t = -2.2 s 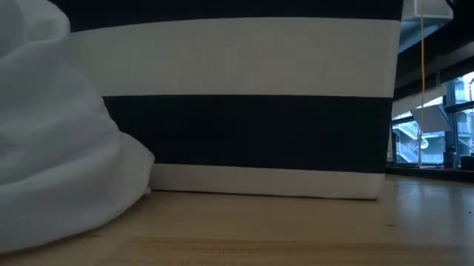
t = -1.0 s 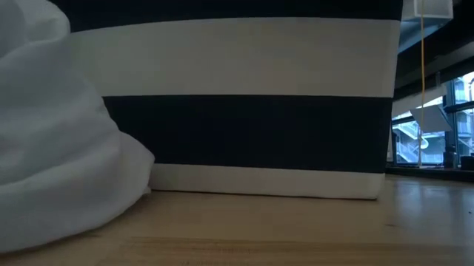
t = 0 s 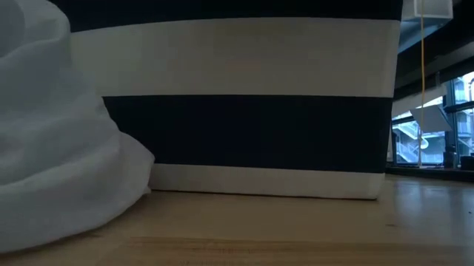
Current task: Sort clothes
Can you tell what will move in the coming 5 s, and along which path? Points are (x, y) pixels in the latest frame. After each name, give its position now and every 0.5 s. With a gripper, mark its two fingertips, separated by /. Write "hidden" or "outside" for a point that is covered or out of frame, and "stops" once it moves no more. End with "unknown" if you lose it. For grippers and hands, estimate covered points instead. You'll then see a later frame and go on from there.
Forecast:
white cloth: (52, 140) (52, 140) (52, 140) (52, 140) (52, 140) (53, 141) (67, 150) (83, 156) (83, 151) (84, 142) (84, 144)
black robot gripper: outside outside outside outside outside outside (33, 38)/(88, 45) (39, 66)/(74, 77) (52, 57)/(67, 65) (63, 35)/(77, 42) (63, 51)/(86, 62)

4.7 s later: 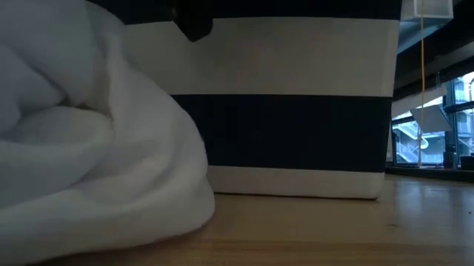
white cloth: (84, 139) (83, 147) (75, 155) (71, 160) (71, 159) (77, 130) (81, 121) (83, 131) (82, 131) (81, 131) (82, 126)
black robot gripper: (67, 26)/(81, 33) (61, 68)/(89, 81) (48, 99)/(84, 114) (27, 89)/(61, 103) (25, 76)/(44, 85) outside outside outside (32, 18)/(52, 26) (33, 11)/(67, 21) outside

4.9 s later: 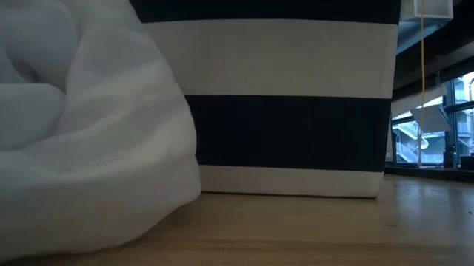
white cloth: (81, 126) (83, 129) (84, 140) (83, 156) (79, 174) (79, 163) (86, 100) (71, 92) (79, 124) (100, 115) (115, 46)
striped fabric basket: (227, 91) (227, 91) (227, 91) (221, 91) (212, 92) stops
black robot gripper: outside outside outside (58, 69)/(102, 87) (35, 104)/(73, 116) (27, 78)/(48, 81) outside outside outside outside outside

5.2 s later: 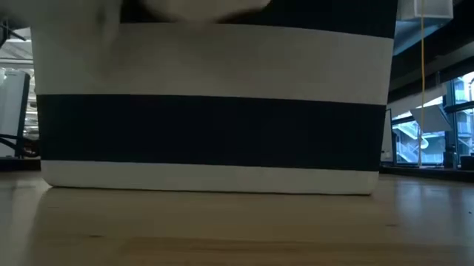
striped fabric basket: (214, 92) (214, 92) (220, 92) (226, 93) (230, 93) (230, 93) (234, 93) (239, 93) (244, 92) (256, 92) (258, 92)

